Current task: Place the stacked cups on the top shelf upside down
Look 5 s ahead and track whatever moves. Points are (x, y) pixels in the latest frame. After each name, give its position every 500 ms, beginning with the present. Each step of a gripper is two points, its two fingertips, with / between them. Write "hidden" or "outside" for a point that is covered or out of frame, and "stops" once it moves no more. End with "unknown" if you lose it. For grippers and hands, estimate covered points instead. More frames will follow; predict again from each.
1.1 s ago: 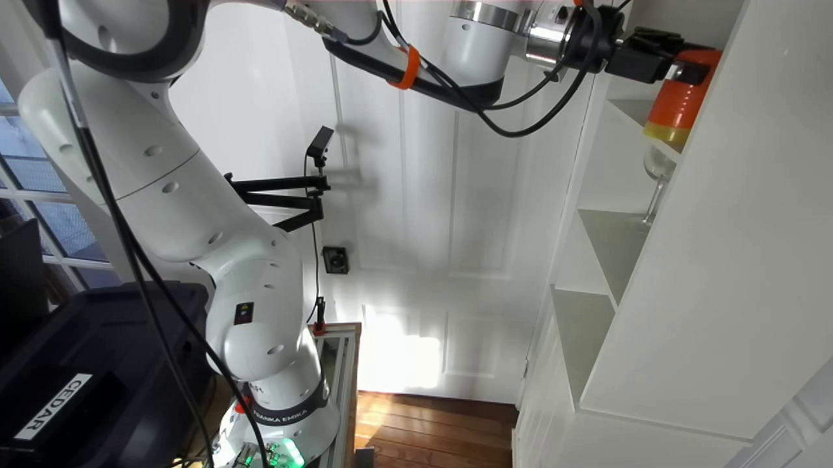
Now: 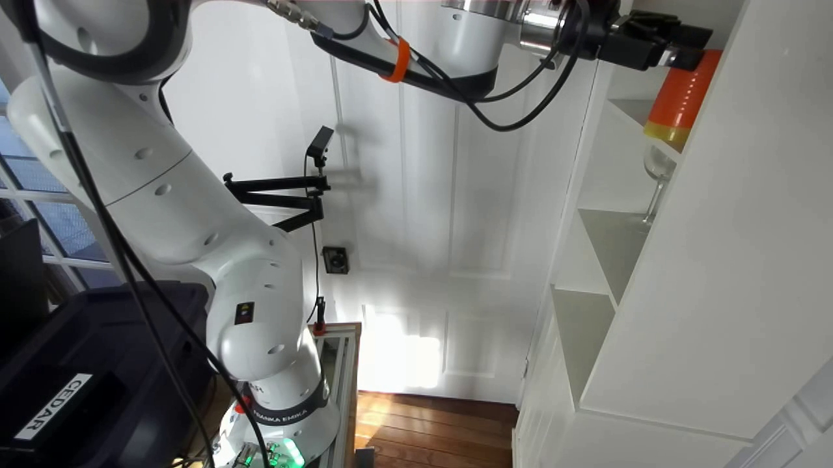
black two-finger gripper: (700, 60)/(709, 36) (689, 61)/(703, 33) (678, 62)/(696, 30) (674, 71)/(694, 36) (664, 70)/(689, 30) (652, 66)/(683, 20) (640, 60)/(676, 10) (606, 73)/(654, 21) (579, 83)/(637, 34) (558, 89)/(626, 44) (538, 94)/(614, 53)

